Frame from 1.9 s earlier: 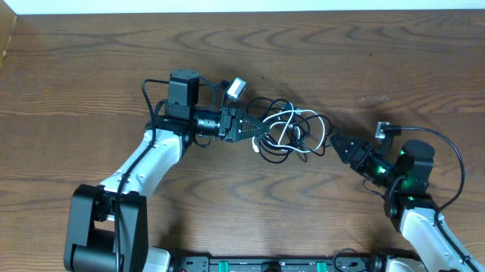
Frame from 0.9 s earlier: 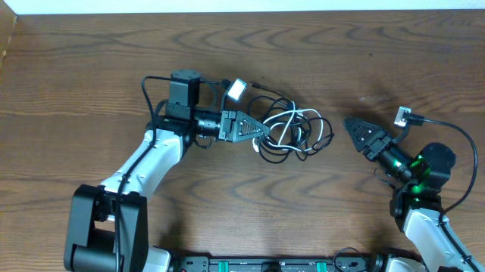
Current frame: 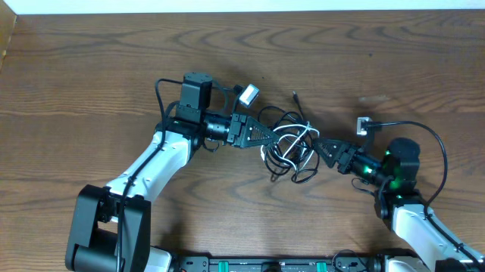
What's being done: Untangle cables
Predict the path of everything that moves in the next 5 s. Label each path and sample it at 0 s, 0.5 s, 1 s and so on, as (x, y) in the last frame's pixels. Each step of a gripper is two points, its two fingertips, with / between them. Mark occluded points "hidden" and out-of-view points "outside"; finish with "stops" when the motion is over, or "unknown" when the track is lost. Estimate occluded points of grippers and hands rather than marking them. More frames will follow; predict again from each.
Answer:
black cable: (291, 145) (295, 152) (298, 152) (298, 154) (297, 155) (298, 153) (305, 149) (303, 137) (287, 123) (271, 110) (278, 110)
white cable: (291, 142) (295, 150) (295, 146) (294, 146) (293, 144) (296, 141) (303, 139) (309, 133) (294, 120) (279, 107) (287, 107)
robot's left gripper: (278, 139)/(278, 139) (284, 145)/(284, 145) (285, 141)/(285, 141) (285, 140)/(285, 139) (285, 138)/(285, 137) (284, 132)/(284, 131) (288, 133)/(288, 132) (283, 125)/(284, 124) (270, 116)/(270, 116) (240, 100)/(240, 100) (266, 113)/(266, 113)
robot's right gripper: (314, 140)/(324, 142) (315, 136)/(325, 138) (312, 138)/(327, 137) (311, 138)/(326, 136) (304, 147)/(317, 144) (301, 148)/(310, 143) (315, 150)/(320, 151) (360, 133)/(360, 133) (418, 127)/(418, 127) (411, 134)/(415, 139) (350, 139)/(351, 138)

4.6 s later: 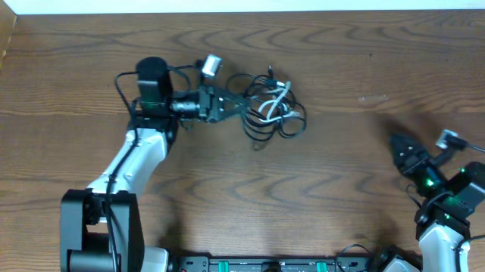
black cable: (268, 107) (281, 110) (297, 121) (303, 128) (304, 131) (304, 131) (304, 125) (298, 123) (306, 131) (293, 124) (260, 108)
white cable: (276, 104) (290, 108) (310, 120) (314, 127) (313, 131) (311, 131) (309, 123) (304, 117) (312, 127) (304, 127) (274, 119)
robot's left gripper: (249, 105)/(249, 105) (266, 113)/(266, 113) (284, 130)/(283, 131) (291, 136)/(291, 137) (293, 140)/(293, 141) (293, 141)/(293, 142) (293, 125)/(293, 125) (287, 120)/(288, 121) (302, 133)/(303, 133) (295, 135)/(296, 135) (208, 96)/(208, 95)
robot's right gripper: (392, 134)/(397, 138) (345, 140)/(346, 138) (330, 141)/(333, 133) (325, 133)/(327, 129) (324, 127)/(326, 126) (314, 136)/(314, 136) (305, 164)/(305, 164) (309, 141)/(317, 137) (315, 130)/(322, 128) (310, 137)/(310, 137) (308, 153)/(308, 153)

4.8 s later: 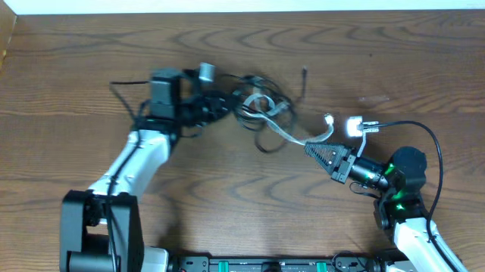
black cable: (264, 107) (253, 111) (263, 119) (277, 127) (286, 133) (295, 138) (303, 139) (310, 145) (308, 142) (304, 138) (295, 129)
white cable: (282, 122) (263, 115) (269, 119) (284, 127) (292, 131) (300, 136) (303, 132) (314, 144) (310, 138) (305, 140) (294, 128)
robot's left gripper: (239, 100)/(240, 100) (209, 103)/(210, 102) (250, 119)/(251, 119) (264, 127)/(265, 128) (287, 137)/(287, 137) (287, 137)/(288, 138) (295, 146)/(295, 146) (299, 159)/(299, 160) (300, 150)/(300, 150) (294, 143)/(294, 144) (269, 119)/(270, 119)
robot's right gripper: (306, 146)/(306, 146) (313, 151)/(316, 152) (305, 158)/(310, 158) (297, 160)/(300, 151) (291, 149)/(295, 150) (302, 134)/(305, 139) (305, 127)/(307, 130) (353, 111)/(353, 115) (330, 135)/(331, 129) (329, 138)/(337, 144) (328, 149)/(336, 162)

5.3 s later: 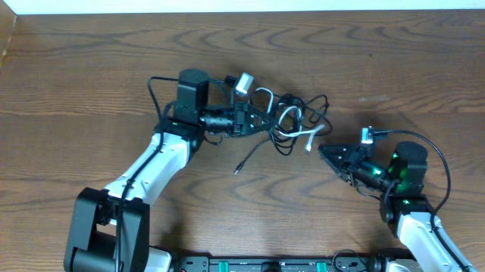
black cable: (289, 123) (305, 138) (307, 141) (284, 122) (284, 122) (294, 133) (296, 136) (260, 124) (241, 118) (262, 122) (284, 115)
white cable: (288, 120) (302, 129) (305, 131) (278, 121) (276, 121) (289, 129) (294, 134) (256, 126) (237, 125) (262, 132) (286, 122)
robot's left gripper: (277, 122)/(277, 122) (296, 139)/(297, 139) (296, 140)/(296, 141) (261, 111)/(261, 112) (262, 114)/(262, 114) (282, 129)/(282, 129) (283, 130)/(284, 130) (245, 106)/(246, 106) (211, 106)/(211, 106) (245, 103)/(246, 103) (271, 101)/(272, 101)
robot's right gripper: (320, 147)/(321, 152) (314, 139)/(316, 145) (312, 144)/(312, 144) (306, 155)/(306, 155) (303, 155)/(304, 158) (301, 150)/(302, 152) (301, 152)/(301, 152) (303, 179)/(303, 179) (328, 172)/(328, 172) (303, 173)/(307, 180) (299, 161)/(303, 171)

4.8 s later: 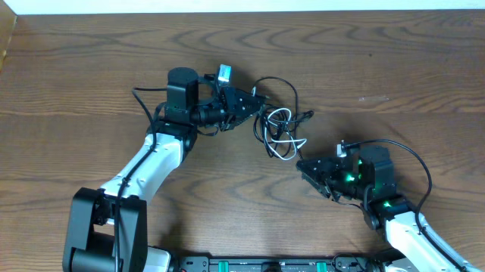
black cable: (279, 121) (291, 105) (287, 100) (273, 102) (277, 109) (285, 117) (279, 116) (256, 109) (209, 104) (244, 120) (268, 135)
white cable: (281, 131) (294, 110) (291, 104) (277, 107) (281, 111) (289, 122) (291, 129) (287, 122) (213, 113) (243, 129) (268, 142)
robot's left gripper: (263, 103)/(264, 103) (286, 96)/(287, 96) (252, 59)/(252, 59) (258, 74)/(258, 74) (259, 78)/(258, 77) (275, 88)/(274, 87) (278, 87)/(278, 86) (218, 74)/(218, 74) (186, 62)/(185, 61) (245, 91)/(245, 91) (281, 124)/(280, 125)
robot's right gripper: (298, 164)/(302, 173) (296, 160)/(297, 163) (300, 165)/(303, 168) (283, 142)/(283, 148) (304, 132)/(304, 142) (295, 130)/(295, 137) (298, 153)/(298, 153) (338, 145)/(338, 145) (368, 163)/(368, 163) (342, 142)/(343, 144) (318, 137)/(319, 134)

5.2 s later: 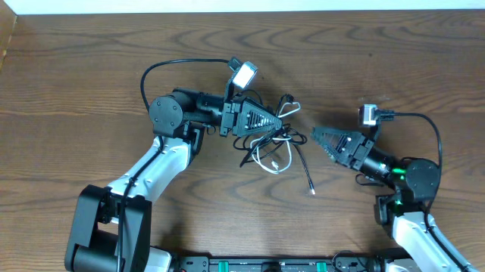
black cable: (273, 140) (272, 143) (276, 145) (279, 147) (272, 162) (269, 174) (271, 174) (271, 172) (271, 172) (268, 168) (263, 162)
white cable: (274, 146) (272, 149) (284, 144) (297, 136) (287, 150) (283, 163) (283, 164) (280, 164) (280, 164) (278, 162) (274, 158)
robot's left gripper: (281, 124)/(280, 125) (281, 124)/(280, 125) (286, 129)/(285, 130) (286, 127)/(285, 132) (288, 120)/(282, 140) (274, 111)/(272, 123) (264, 113)/(270, 105) (203, 150)/(234, 143) (226, 163)/(258, 179) (221, 151)/(252, 165) (207, 139)/(242, 151)
robot's right gripper: (315, 129)/(311, 131) (306, 112)/(298, 118) (294, 101)/(294, 101) (317, 89)/(317, 89) (287, 122)/(287, 122) (315, 125)/(315, 125) (345, 131)/(356, 140) (340, 139)/(356, 151) (338, 144)/(357, 156) (336, 152)/(355, 165) (334, 156)/(354, 170)

